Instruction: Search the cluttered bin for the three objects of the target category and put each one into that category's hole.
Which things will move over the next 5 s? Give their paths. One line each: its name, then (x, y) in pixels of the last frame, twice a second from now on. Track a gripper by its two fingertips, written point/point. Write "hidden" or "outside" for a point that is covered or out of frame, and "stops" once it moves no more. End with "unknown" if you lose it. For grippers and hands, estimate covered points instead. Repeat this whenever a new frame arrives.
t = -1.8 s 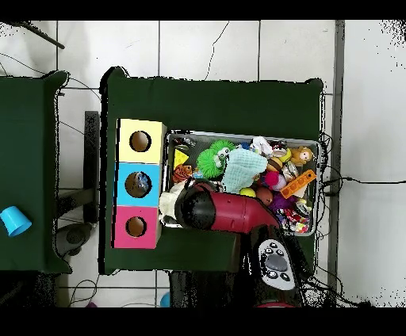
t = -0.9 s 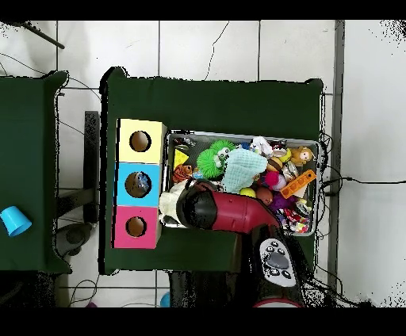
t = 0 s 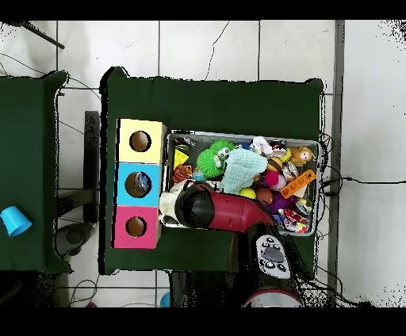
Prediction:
gripper: (199, 184)/(211, 187) (199, 187)/(211, 189) (200, 186)/(211, 189) (203, 184)/(214, 187) (203, 184)/(214, 188) (203, 185)/(214, 188) (207, 186)/(210, 186) (207, 185)/(210, 186) (208, 185)/(211, 186) (203, 186)/(207, 187) (188, 185)/(192, 186)

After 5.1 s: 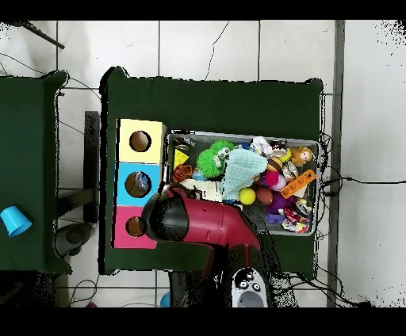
gripper: (184, 186)/(188, 187) (175, 186)/(179, 187) (172, 188)/(176, 189) (161, 197)/(165, 197) (144, 204)/(148, 205) (140, 205)/(144, 206) (145, 205)/(149, 206) (146, 202)/(149, 203) (145, 196)/(148, 197) (145, 186)/(148, 187) (144, 182)/(147, 183)

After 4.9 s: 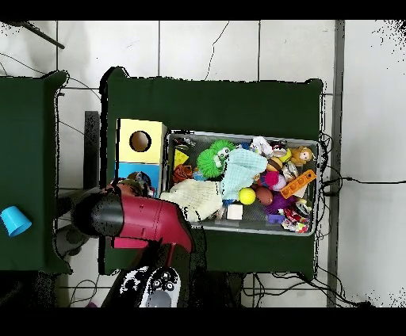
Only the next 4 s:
small wrapped candy: hidden (148, 188) (147, 187) (144, 187) (142, 186) (142, 186) (142, 186) hidden (140, 185)
gripper: (144, 182)/(147, 183) (144, 178)/(148, 179) (141, 178)/(144, 179) (137, 178)/(141, 179) (135, 177)/(143, 179) (132, 176)/(145, 180) (133, 176)/(146, 180) (156, 166)/(169, 171) (192, 166)/(205, 174)

